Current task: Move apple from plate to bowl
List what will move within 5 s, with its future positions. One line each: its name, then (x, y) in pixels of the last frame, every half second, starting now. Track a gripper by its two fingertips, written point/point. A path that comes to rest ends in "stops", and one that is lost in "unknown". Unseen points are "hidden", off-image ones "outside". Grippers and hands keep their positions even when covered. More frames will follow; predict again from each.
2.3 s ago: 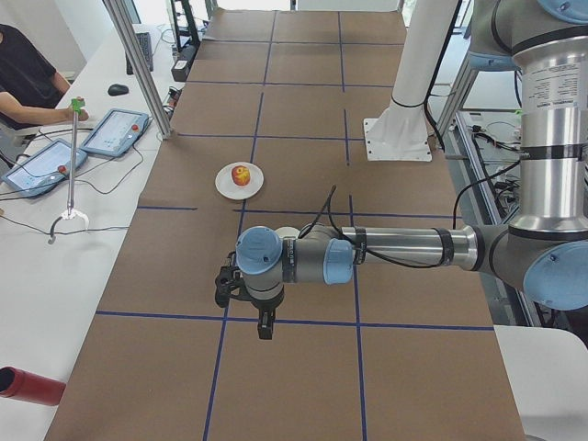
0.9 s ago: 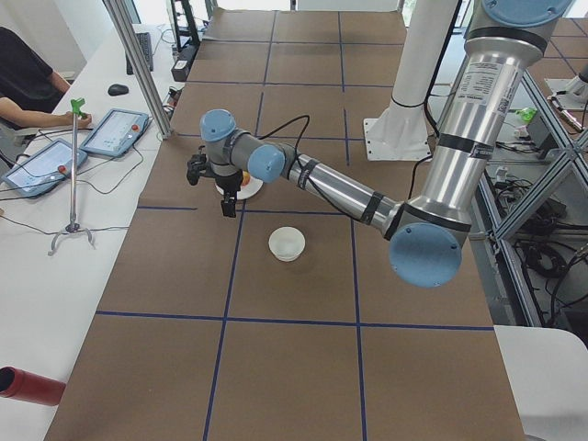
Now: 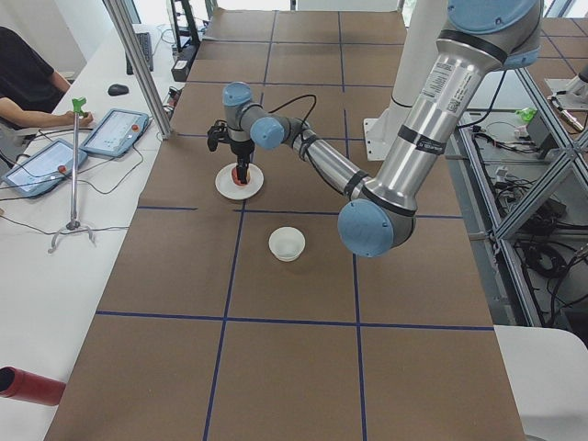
red and yellow apple: (241, 175) (241, 175) (241, 175) (241, 175) (241, 175) (243, 175) (245, 174) (248, 173) (260, 194) (273, 216) (285, 238)
black two-finger gripper: (242, 182)/(243, 171) (240, 177)/(241, 167) (236, 177)/(237, 166) (235, 179)/(237, 169) (238, 181)/(240, 171) (240, 182)/(243, 171) (243, 181)/(245, 171) (245, 181)/(248, 170) (259, 203)/(261, 191) (273, 226)/(275, 213) (287, 249)/(288, 235)

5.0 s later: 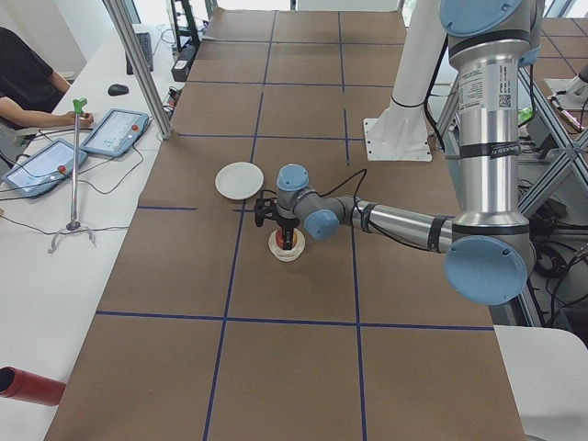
black two-finger gripper: (288, 249)/(288, 235) (291, 252)/(292, 238) (290, 253)/(291, 238) (277, 250)/(279, 235) (260, 245)/(264, 230) (242, 255)/(247, 240) (234, 285)/(239, 268) (252, 308)/(256, 291) (270, 332)/(273, 313) (276, 342)/(278, 323) (273, 343)/(275, 324)

